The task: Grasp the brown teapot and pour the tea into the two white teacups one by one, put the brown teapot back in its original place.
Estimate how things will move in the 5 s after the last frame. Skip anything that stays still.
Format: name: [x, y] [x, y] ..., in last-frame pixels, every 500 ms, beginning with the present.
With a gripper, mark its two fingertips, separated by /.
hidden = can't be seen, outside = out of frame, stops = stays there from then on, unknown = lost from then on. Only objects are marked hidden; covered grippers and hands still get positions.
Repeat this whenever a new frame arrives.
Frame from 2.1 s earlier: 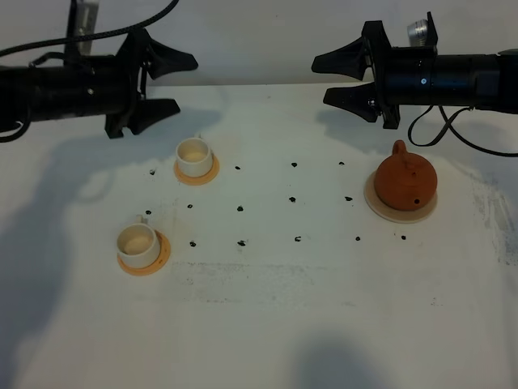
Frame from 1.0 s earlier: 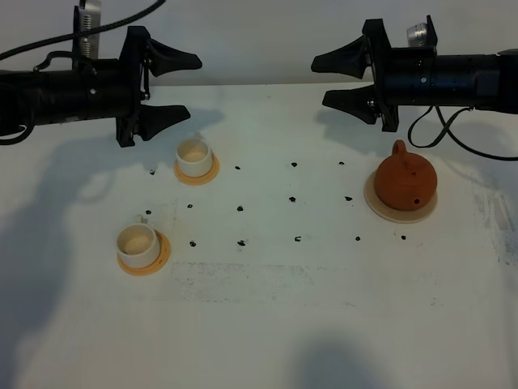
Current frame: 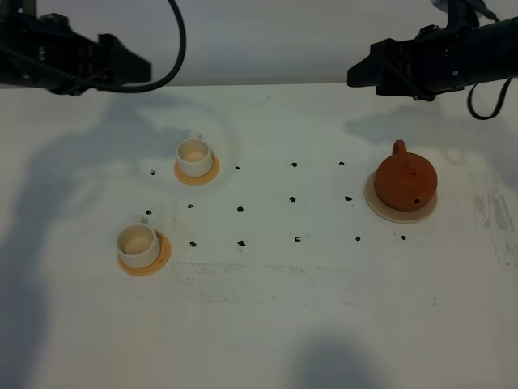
left gripper: [151, 71]/[128, 81] [50, 46]/[24, 61] outside outside outside outside outside outside outside outside outside
right gripper: [348, 79]/[376, 90] [365, 82]/[396, 88] [372, 80]/[401, 87] [354, 84]/[381, 91] [358, 87]/[384, 95] [363, 90]/[387, 98] [363, 97]/[387, 104] [361, 105]/[384, 112] [366, 99]/[386, 105] [377, 94]/[392, 98] [381, 115]/[393, 117]

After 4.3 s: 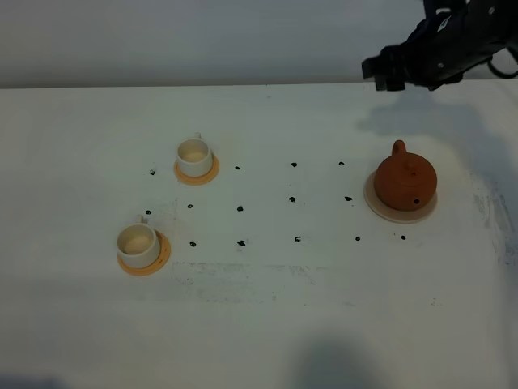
brown teapot: [405, 179] [405, 179] [405, 179] [405, 179] [406, 179] [406, 179] [408, 178] [410, 178] [412, 176] [414, 176] [417, 176]
right gripper: [376, 84]/[391, 89] [379, 105]/[392, 109] [383, 127]/[394, 128] [386, 143]/[395, 143] [389, 149]/[397, 148] [394, 150]/[401, 149] [398, 150]/[405, 149] [404, 150]/[411, 149] [412, 150]/[418, 149] [420, 150]/[426, 148] [427, 151]/[433, 149]

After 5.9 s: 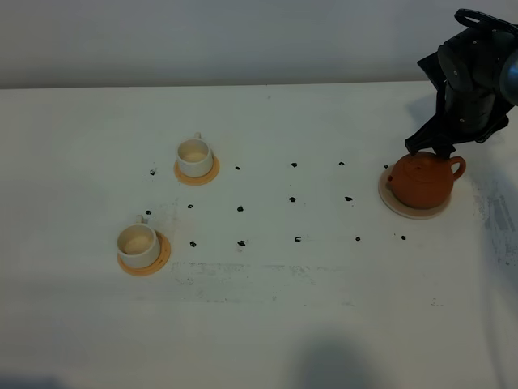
brown teapot: [422, 179] [423, 179] [423, 179] [423, 179] [423, 179] [425, 179] [427, 179] [430, 179] [431, 178] stops
round beige saucer: [414, 190] [415, 191] [415, 191] [415, 191] [415, 191] [416, 191] [419, 190] [421, 189] [422, 189] [426, 188] [427, 188]
right gripper: [440, 157]/[447, 156] [439, 152]/[445, 151] [437, 131]/[443, 130] [447, 122]/[453, 121] [454, 136]/[461, 136] [453, 158]/[459, 157] [457, 165]/[463, 164] [460, 167]/[466, 166] [463, 171]/[469, 169] [467, 178]/[473, 177] [469, 183]/[475, 181]

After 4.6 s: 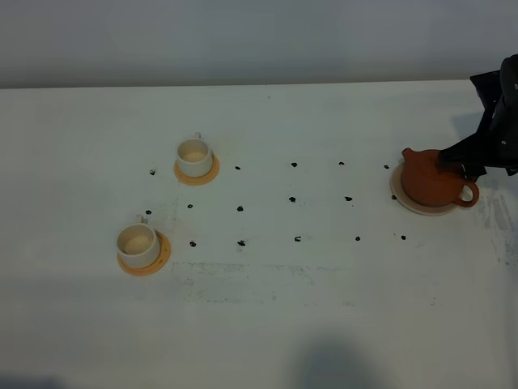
right gripper: [468, 180]/[474, 179] [470, 183]/[475, 181] [476, 173]/[481, 172] [479, 146]/[484, 145] [486, 127]/[491, 126] [493, 143]/[498, 143] [492, 184]/[498, 184] [488, 202]/[494, 202] [481, 206]/[486, 206] [480, 212]/[486, 212] [474, 214]/[480, 214]

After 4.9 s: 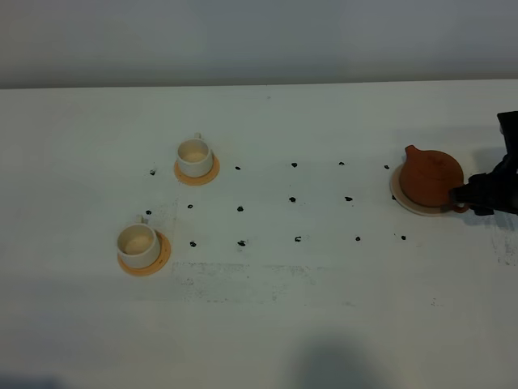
right gripper: [475, 214]/[481, 214] [469, 216]/[475, 216] [464, 218]/[469, 218] [460, 219]/[467, 219] [466, 219]/[472, 219] [472, 182]/[479, 182] [454, 186]/[475, 187] [439, 198]/[471, 199] [438, 205]/[470, 204] [439, 207]/[462, 207] [443, 207]/[454, 205]

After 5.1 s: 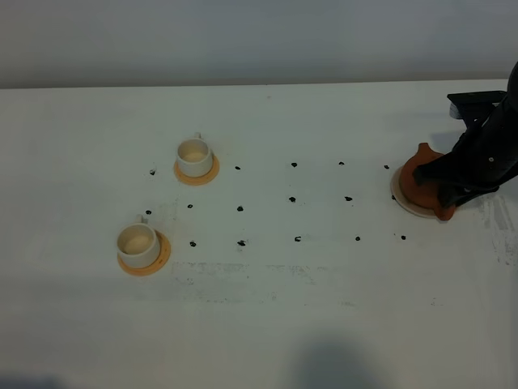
brown teapot: [431, 181] [428, 175] [430, 159] [385, 154] [320, 167] [271, 178] [261, 146] [259, 136] [257, 149] [239, 150] [239, 142]
right gripper: [444, 207]/[453, 205] [440, 200]/[449, 198] [444, 186]/[452, 184] [402, 183]/[410, 181] [345, 196]/[353, 192] [305, 202]/[312, 197] [294, 172]/[300, 167] [291, 160]/[296, 155] [289, 169]/[294, 163] [273, 169]/[278, 163] [272, 160]/[277, 155]

